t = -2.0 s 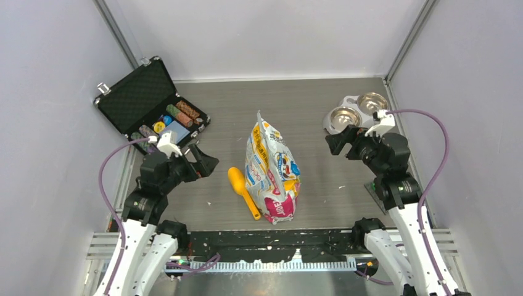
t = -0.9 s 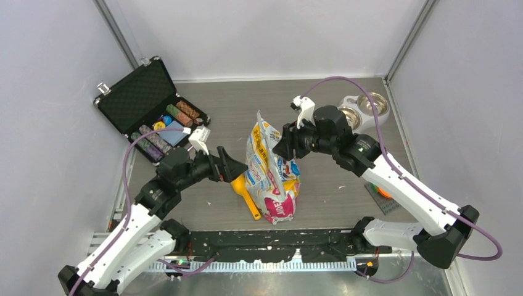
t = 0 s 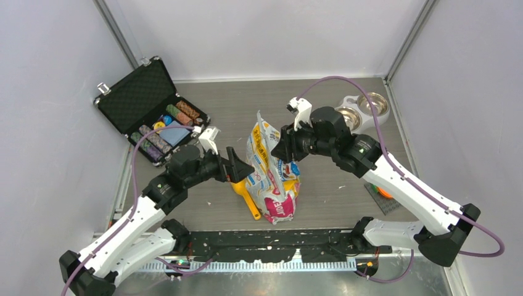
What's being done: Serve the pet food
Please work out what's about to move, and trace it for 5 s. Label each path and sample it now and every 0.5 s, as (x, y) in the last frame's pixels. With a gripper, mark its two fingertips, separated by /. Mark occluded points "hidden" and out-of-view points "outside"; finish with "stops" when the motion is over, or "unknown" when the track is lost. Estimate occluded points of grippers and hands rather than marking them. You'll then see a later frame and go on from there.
robot's left gripper: (237, 165)/(254, 169) (239, 163)/(257, 166) (241, 154)/(259, 158) (253, 153)/(271, 157) (255, 155)/(271, 159) (259, 156)/(271, 159) (262, 155)/(273, 157) (270, 157)/(270, 157) (259, 156)/(260, 156) (233, 156)/(233, 156) (226, 146)/(227, 146)
robot's right gripper: (272, 153)/(280, 148) (271, 156)/(278, 152) (272, 162)/(274, 161) (273, 163)/(273, 162) (272, 163)/(272, 163) (273, 163)/(273, 163) (273, 164)/(274, 163) (273, 164)/(274, 163) (286, 157)/(287, 157) (308, 146)/(309, 146) (325, 129)/(326, 129)

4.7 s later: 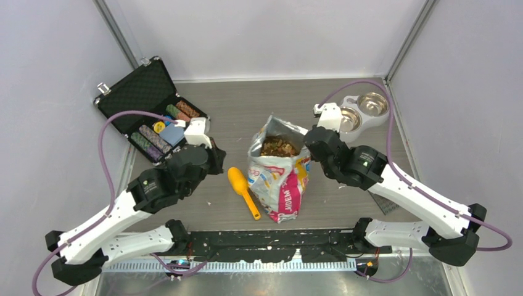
colourful pet food bag: (279, 169) (283, 169) (287, 169) (290, 169) (290, 169) (289, 167) (272, 163) (269, 158) (270, 154) stops
robot's left gripper: (224, 152)/(225, 152) (221, 145)/(247, 149) (246, 125)/(274, 131) (255, 129)/(282, 139) (259, 121)/(271, 124) (263, 123)/(263, 123) (238, 130)/(239, 131) (249, 111)/(249, 112) (231, 96)/(256, 102) (215, 105)/(244, 108) (192, 175)/(217, 170)
robot's right gripper: (318, 141)/(319, 141) (315, 129)/(318, 128) (298, 134)/(326, 130) (297, 148)/(325, 144) (318, 156)/(339, 154) (332, 156)/(333, 156) (313, 144)/(314, 144) (298, 139)/(299, 139) (292, 136)/(297, 135) (290, 131)/(317, 124) (340, 143)/(365, 143)

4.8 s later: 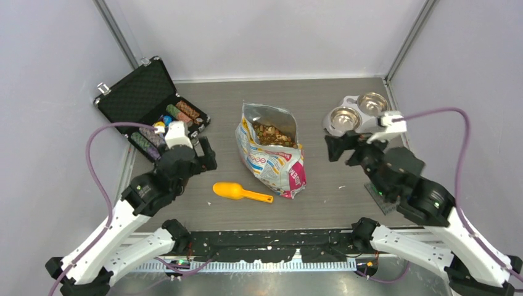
yellow plastic scoop: (240, 192) (240, 192) (240, 192) hidden (240, 193) (238, 196) (238, 193) (254, 200) (263, 210) (263, 214) (263, 216)
robot's left gripper: (188, 157)/(215, 152) (197, 190)/(220, 184) (184, 200)/(206, 189) (177, 203)/(198, 191) (173, 204)/(195, 191) (172, 204)/(193, 191) (184, 193)/(203, 187) (224, 175)/(234, 198) (245, 178)/(245, 211) (253, 178)/(253, 202) (250, 196)/(250, 198)
robot's right gripper: (326, 136)/(354, 134) (303, 162)/(323, 148) (235, 197)/(246, 167) (226, 212)/(230, 186) (234, 202)/(240, 179) (233, 203)/(237, 191) (230, 200)/(238, 185) (251, 200)/(255, 190) (260, 213)/(260, 206) (259, 215)/(258, 208) (259, 217)/(257, 210)

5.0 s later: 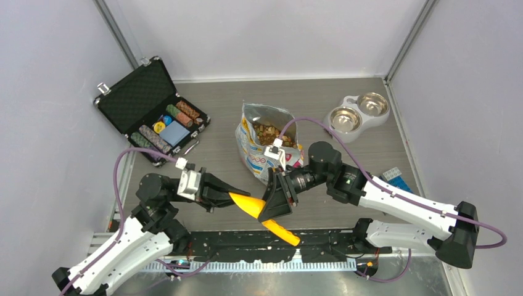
yellow plastic scoop: (263, 217) (262, 209) (252, 192) (245, 180) (238, 169) (235, 163) (237, 163) (241, 162) (243, 161) (245, 160) (247, 158)
robot's left gripper: (251, 196)/(251, 197) (246, 189)/(246, 190) (231, 176)/(231, 177) (221, 169)/(221, 169) (216, 162)/(216, 161) (214, 160)/(215, 160) (210, 159)/(211, 159) (221, 159)/(222, 159) stops
robot's right gripper: (259, 217)/(257, 210) (262, 214)/(261, 201) (298, 187)/(302, 169) (287, 186)/(294, 171) (286, 187)/(288, 167) (272, 182)/(275, 165) (283, 178)/(287, 162) (268, 176)/(276, 162) (266, 176)/(270, 164) (264, 171)/(268, 161) (264, 166)/(265, 162)

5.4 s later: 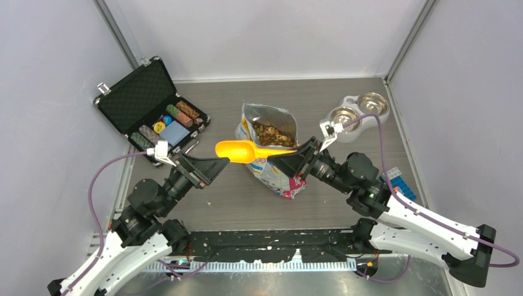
colourful pet food bag: (270, 150) (270, 150) (271, 151) (271, 152) (271, 154) (269, 160) (269, 166) (272, 171) (271, 175) stops
yellow plastic scoop: (253, 152) (282, 135) (296, 135) (296, 138) (298, 138) (299, 137) hidden hidden (281, 160) stops
robot's left gripper: (222, 161)/(229, 157) (205, 144)/(225, 143) (223, 109)/(251, 114) (237, 107)/(261, 120) (249, 114)/(252, 116) (236, 139)/(237, 139) (241, 152)/(242, 153) (244, 155)/(245, 156) (246, 155)/(247, 156) (245, 155)/(246, 155) (242, 153)/(243, 153)
robot's right gripper: (269, 157)/(271, 154) (310, 122)/(317, 123) (295, 138)/(303, 138) (297, 137)/(305, 137) (298, 140)/(306, 139) (288, 138)/(297, 136) (291, 152)/(299, 150) (286, 163)/(294, 161) (282, 167)/(289, 166) (282, 168)/(288, 168) (290, 162)/(294, 164)

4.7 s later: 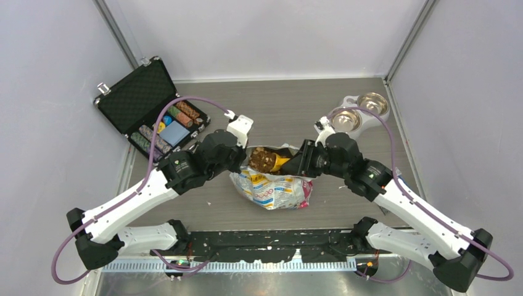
yellow plastic scoop: (276, 162) (279, 155) (287, 153) (292, 155) (297, 155) (295, 156) (288, 155) (288, 150) (285, 150) (284, 144) (283, 141)
robot's left gripper: (244, 154)/(244, 154) (241, 153)/(242, 153) (241, 152)/(241, 152) (242, 150)/(242, 150) (243, 149)/(244, 149) (244, 149)/(245, 150) (244, 150)/(245, 150) (243, 149)/(243, 149) (240, 145)/(240, 145) stops
robot's right gripper: (284, 166)/(289, 167) (295, 161)/(299, 162) (303, 161)/(307, 162) (304, 161)/(309, 162) (313, 164)/(318, 164) (310, 164)/(313, 165) (305, 162)/(307, 164) (305, 160)/(307, 161) (303, 160)/(305, 162) (303, 155)/(304, 157) (303, 150)/(303, 152)

